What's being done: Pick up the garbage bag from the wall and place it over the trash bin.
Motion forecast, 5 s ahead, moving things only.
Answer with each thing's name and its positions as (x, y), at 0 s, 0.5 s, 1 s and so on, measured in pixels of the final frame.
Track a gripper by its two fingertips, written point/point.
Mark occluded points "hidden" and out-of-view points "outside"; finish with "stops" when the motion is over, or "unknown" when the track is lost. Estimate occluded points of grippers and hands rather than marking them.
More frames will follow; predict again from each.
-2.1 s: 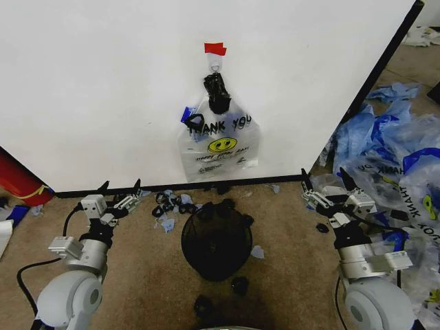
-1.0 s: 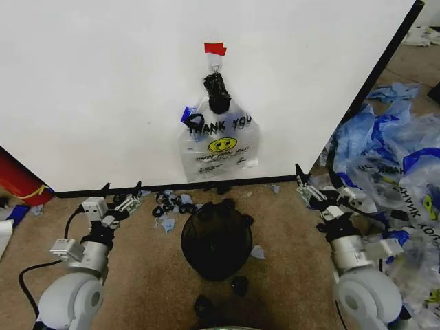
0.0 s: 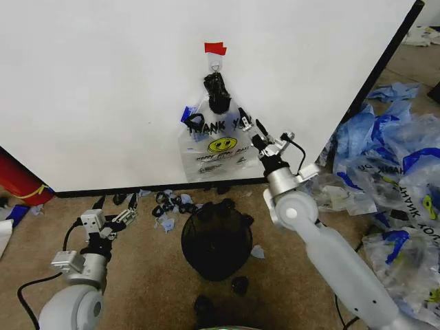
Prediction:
robot's left gripper: (104, 196)/(133, 193) (101, 198)/(131, 195) (102, 200)/(132, 196) (102, 201)/(132, 197) (102, 202)/(132, 197) (103, 203)/(133, 199) (103, 206)/(132, 202) (107, 207)/(136, 202) (108, 207)/(136, 202) (111, 205)/(139, 201) (112, 204)/(140, 200)
robot's right gripper: (256, 118)/(243, 108) (238, 116)/(224, 107) (232, 115)/(218, 106) (226, 110)/(212, 100) (222, 104)/(210, 96) (219, 104)/(216, 101) (219, 102)/(217, 100) (220, 102)/(220, 102) (222, 107)/(222, 107) (226, 119)/(226, 119) (223, 133)/(223, 133)

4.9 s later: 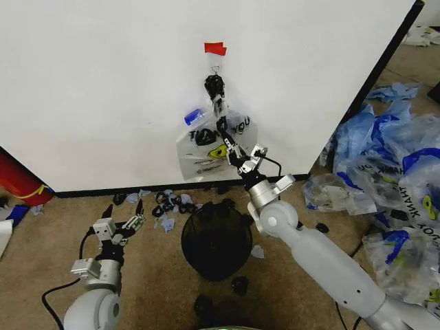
clear plastic bag with blue edges: (218, 138) (218, 139) (221, 141) (227, 143) (232, 145) (234, 149) (234, 153) (236, 161) (239, 171) stops
robot's left gripper: (112, 204)/(140, 200) (111, 203)/(139, 198) (112, 201)/(139, 197) (112, 200)/(139, 196) (113, 198)/(141, 194) (108, 197)/(136, 194) (106, 197)/(135, 194) (104, 199)/(133, 196) (102, 202)/(131, 198) (99, 205)/(129, 201) (100, 206)/(130, 202)
robot's right gripper: (224, 131)/(224, 131) (223, 147)/(223, 147) (231, 167)/(231, 167) (240, 179)/(240, 179) (249, 193)/(249, 193) (245, 207)/(245, 207) (247, 223)/(247, 223) (252, 244)/(252, 244) (257, 264)/(257, 264) (261, 273)/(260, 273) (259, 270)/(259, 270)

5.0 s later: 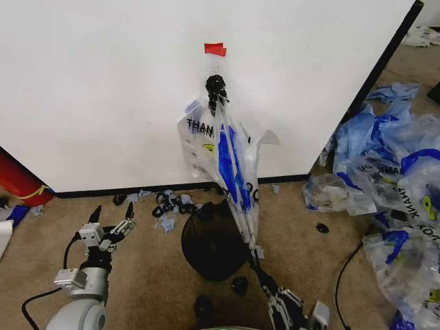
clear plastic bag with blue edges: (239, 174) (235, 158) (229, 152) (223, 151) (220, 151) (221, 151) (223, 151) stops
robot's left gripper: (100, 206)/(130, 202) (106, 201)/(135, 198) (140, 175)/(166, 172) (182, 167)/(203, 166) (188, 148)/(207, 147) (200, 147)/(219, 147) (196, 149)/(216, 149) (199, 152)/(218, 152) (212, 150)/(226, 150) (217, 151)/(219, 151) (214, 149)/(214, 149)
robot's right gripper: (260, 273)/(260, 273) (262, 218)/(262, 218) (251, 204)/(251, 204) (231, 210)/(231, 211) (224, 215)/(224, 215) (229, 214)/(229, 214) (232, 215)/(232, 215) (232, 215)/(232, 215) (238, 215)/(238, 215) (239, 214)/(239, 214) (242, 213)/(242, 213)

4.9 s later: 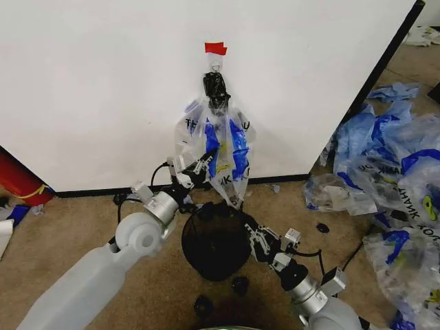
clear plastic bag with blue edges: (227, 152) (217, 152) (217, 152) (217, 153) (217, 153) (215, 153) (214, 153) (213, 153) (212, 153) (217, 153) (220, 155)
robot's left gripper: (216, 150)/(216, 150) (199, 146)/(199, 146) (193, 150)/(193, 150) (192, 154)/(192, 154) (201, 152)/(201, 152) (196, 151)/(197, 151) (196, 152)/(196, 152) (194, 153)/(194, 153) (195, 155)/(195, 154) (195, 153)/(195, 153) (198, 154)/(198, 154)
robot's right gripper: (241, 214)/(241, 214) (247, 213)/(247, 213) (250, 216)/(250, 216) (263, 194)/(255, 198) (280, 167)/(262, 168) (254, 155)/(234, 154) (240, 156)/(223, 156) (229, 153)/(220, 153) (225, 155)/(225, 155) (238, 149)/(238, 149) (244, 157)/(244, 157)

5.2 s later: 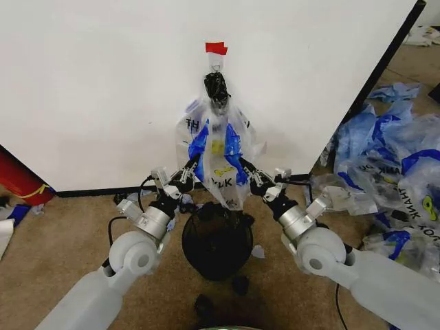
clear plastic bag with blue edges: (220, 157) (216, 155) (214, 155) (213, 155) (214, 156) (219, 151) (225, 146) (229, 145) (230, 164) (229, 173) (226, 176)
robot's left gripper: (198, 155)/(198, 155) (195, 157)/(195, 157) (193, 159)/(193, 159) (194, 160)/(194, 160) (195, 161)/(195, 161) (193, 159)/(193, 159) (188, 158)/(188, 158) (175, 158)/(175, 158) (181, 167)/(181, 167) (185, 178)/(185, 178) (179, 179)/(179, 179)
robot's right gripper: (242, 158)/(242, 158) (240, 153)/(228, 154) (234, 150)/(215, 152) (229, 153)/(222, 154) (227, 155)/(227, 155) (249, 144)/(249, 144) (276, 144)/(276, 144) (291, 145)/(290, 145) (288, 172)/(288, 172) (285, 186)/(285, 186) (278, 195)/(278, 195)

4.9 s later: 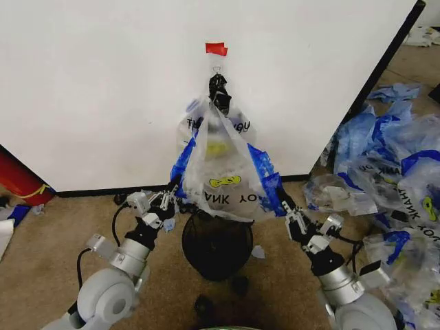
clear plastic bag with blue edges: (226, 173) (224, 192) (223, 176) (220, 188) (217, 200) (211, 209) (205, 215) (203, 219) (204, 224) (213, 226) (220, 225)
robot's left gripper: (179, 175)/(179, 175) (177, 188)/(177, 188) (169, 165)/(170, 165) (166, 174)/(166, 174) (167, 188)/(168, 188) (172, 191)/(172, 191) (165, 194)/(165, 194) (163, 194)/(163, 194) (167, 197)/(167, 197) (181, 208)/(181, 208) (186, 218)/(186, 218)
robot's right gripper: (281, 188)/(281, 188) (276, 205)/(276, 205) (286, 170)/(286, 170) (283, 166)/(283, 166) (277, 187)/(277, 187) (263, 196)/(263, 196) (236, 201)/(235, 201) (221, 207)/(221, 207) (234, 207)/(234, 207) (254, 207)/(254, 207) (275, 194)/(275, 194)

